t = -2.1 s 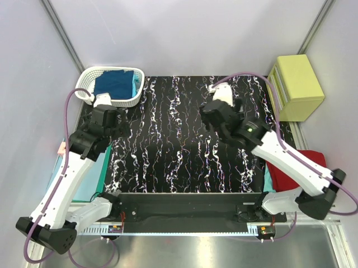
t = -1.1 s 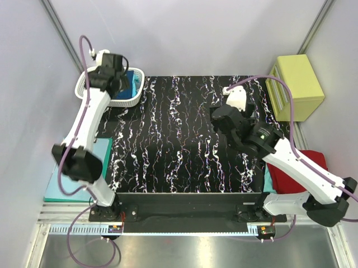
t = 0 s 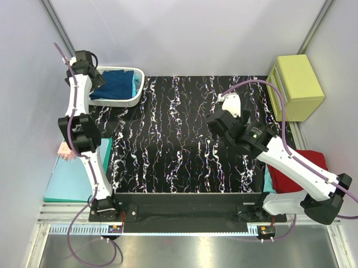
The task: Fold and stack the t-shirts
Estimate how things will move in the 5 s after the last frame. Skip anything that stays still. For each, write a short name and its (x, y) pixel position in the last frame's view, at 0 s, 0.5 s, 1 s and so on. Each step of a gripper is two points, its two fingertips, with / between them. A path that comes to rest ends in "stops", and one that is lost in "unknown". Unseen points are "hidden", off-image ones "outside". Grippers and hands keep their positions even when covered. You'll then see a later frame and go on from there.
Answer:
navy blue t-shirt: (114, 84) (114, 84) (114, 84) (114, 84) (114, 84) (119, 86) (128, 88) (147, 103) (157, 143) (170, 144) (185, 141)
left gripper: (96, 89)/(105, 83) (97, 94)/(105, 88) (99, 97)/(107, 91) (109, 92)/(119, 86) (113, 92)/(121, 87) (117, 89)/(122, 86) (127, 80)/(130, 80) (136, 93)/(139, 93) (162, 130)/(165, 130) (166, 133)/(174, 133) (159, 133)/(171, 133)
right gripper: (213, 138)/(223, 137) (212, 140)/(222, 139) (211, 142)/(221, 141) (210, 142)/(220, 141) (208, 143)/(218, 142) (207, 144)/(217, 143) (206, 145)/(216, 144) (205, 138)/(216, 137) (205, 134)/(216, 133) (209, 132)/(220, 132) (215, 129)/(226, 131)

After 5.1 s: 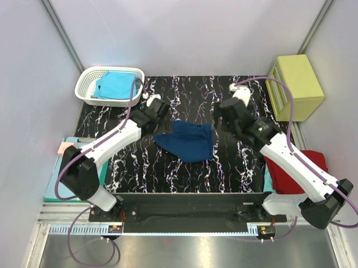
left gripper: (159, 133)/(171, 133) (159, 122)/(172, 122) (151, 126)/(163, 127) (143, 131)/(156, 132) (143, 131)/(156, 132) (144, 132)/(156, 133) (147, 135)/(160, 135) (146, 135)/(159, 135) (145, 136)/(158, 136) (144, 138)/(157, 137) (142, 135)/(155, 135)
right gripper: (215, 129)/(227, 131) (200, 120)/(213, 120) (193, 123)/(208, 123) (188, 122)/(204, 123) (193, 129)/(207, 128) (197, 135)/(211, 134) (194, 141)/(210, 140) (197, 131)/(214, 132) (192, 136)/(208, 135) (180, 147)/(195, 144) (167, 164)/(178, 160)

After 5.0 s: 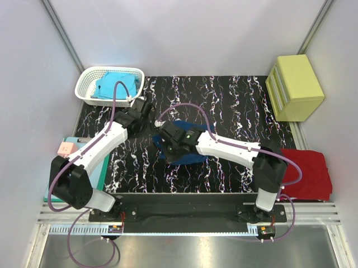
navy blue t-shirt: (185, 142) (179, 151) (179, 151) (179, 151) (179, 151) (179, 151) (174, 146) (166, 111) (166, 115) (156, 138) (147, 142)
left gripper: (142, 135)/(155, 135) (141, 135)/(154, 135) (147, 137)/(160, 138) (167, 151)/(181, 152) (165, 151)/(176, 152) (163, 151)/(169, 152) (158, 145)/(162, 144) (157, 86)/(160, 84) (150, 83)/(153, 81) (147, 90)/(151, 89) (146, 91)/(149, 90)
right gripper: (167, 162)/(178, 159) (164, 180)/(178, 171) (177, 148)/(192, 144) (191, 134)/(206, 134) (194, 134)/(209, 134) (196, 134)/(211, 134) (196, 133)/(211, 133) (196, 128)/(210, 128) (201, 128)/(214, 128) (207, 126)/(221, 128) (208, 122)/(222, 125)

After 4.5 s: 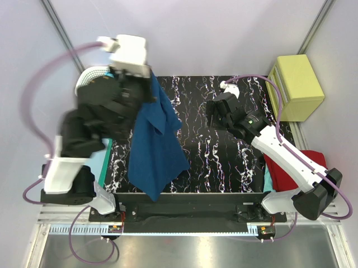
navy blue t-shirt: (155, 141) (146, 142) (137, 143) (128, 144) (144, 144) (152, 140) (173, 137) (165, 142) (156, 146) stops
left gripper: (147, 90)/(150, 89) (146, 91)/(149, 90) (145, 92)/(148, 91) (143, 92)/(146, 92) (166, 84)/(169, 84) (170, 81)/(173, 81) (200, 91)/(203, 89) (167, 101)/(173, 100) (135, 111)/(144, 110) (128, 116)/(138, 115) (133, 120)/(143, 120)
right gripper: (208, 126)/(222, 128) (208, 122)/(222, 124) (208, 118)/(222, 120) (208, 114)/(222, 116) (207, 116)/(221, 118) (206, 118)/(219, 120) (204, 123)/(217, 125) (204, 125)/(217, 126) (204, 126)/(217, 128) (192, 137)/(206, 137) (179, 159)/(194, 156)

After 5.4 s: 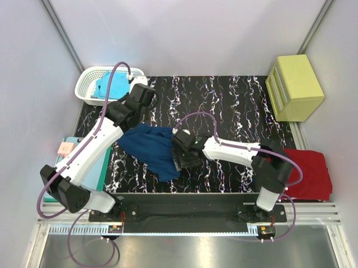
navy blue t-shirt: (153, 147) (153, 147) (153, 147) (153, 147) (154, 147) (156, 147) (181, 125) (221, 115) (194, 103) (234, 98) (237, 94)
left gripper: (134, 122)/(144, 122) (134, 124)/(144, 124) (134, 126)/(144, 126) (134, 127)/(144, 127) (134, 127)/(144, 127) (133, 127)/(143, 127) (133, 127)/(143, 127) (139, 128)/(149, 128) (147, 131)/(157, 131) (150, 132)/(160, 132) (147, 129)/(157, 129)
right gripper: (177, 170)/(192, 166) (169, 180)/(182, 174) (159, 179)/(171, 173) (159, 180)/(169, 175) (163, 179)/(170, 175) (168, 173)/(173, 171) (198, 100)/(201, 99) (213, 81)/(215, 80) (211, 56)/(214, 55) (247, 29)/(250, 27) (237, 35)/(241, 33)

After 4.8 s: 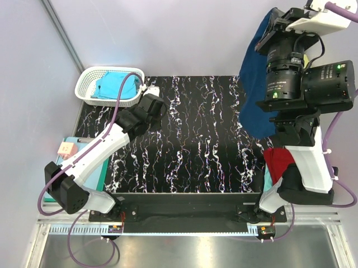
navy blue t-shirt: (262, 81) (181, 124) (242, 78) (241, 120) (213, 135) (217, 127) (206, 118) (199, 117) (201, 122) (205, 123) (216, 117)
left gripper: (150, 130)/(161, 130) (139, 128)/(149, 128) (137, 127)/(147, 127) (136, 128)/(147, 128) (138, 127)/(148, 127) (141, 126)/(151, 126) (151, 126)/(161, 126) (156, 127)/(166, 127) (157, 129)/(167, 129) (160, 133)/(170, 133) (168, 133)/(178, 133)
right gripper: (269, 18)/(273, 15) (163, 75)/(166, 74) (301, 46)/(304, 44) (232, 76)/(235, 75) (183, 88)/(187, 87) (190, 84)/(194, 84) (192, 81)/(195, 81) (191, 82)/(195, 82) (197, 84)/(200, 84) (209, 81)/(212, 81) (229, 74)/(232, 73)

